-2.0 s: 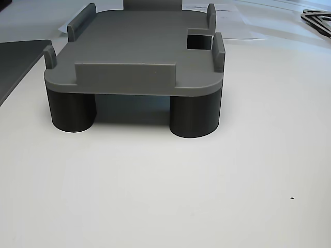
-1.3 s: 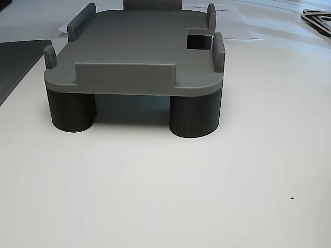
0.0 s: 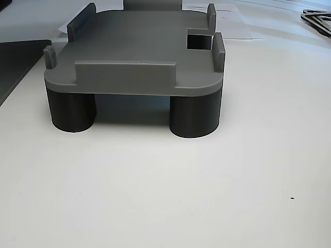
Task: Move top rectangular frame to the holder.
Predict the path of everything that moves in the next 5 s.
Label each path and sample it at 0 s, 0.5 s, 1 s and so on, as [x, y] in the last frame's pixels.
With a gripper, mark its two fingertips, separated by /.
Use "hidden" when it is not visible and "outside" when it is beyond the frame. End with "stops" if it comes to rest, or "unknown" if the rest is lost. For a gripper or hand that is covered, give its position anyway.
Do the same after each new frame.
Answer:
rectangular frame with adhesive backing: hidden hidden hidden [151, 12] [144, 20] [143, 24] [142, 27] [141, 40] stops
black robot gripper: outside outside outside [70, 31]/[81, 28] [64, 37]/[76, 34] [63, 40]/[76, 37] [63, 42]/[76, 38] [41, 40]/[87, 36] outside outside outside

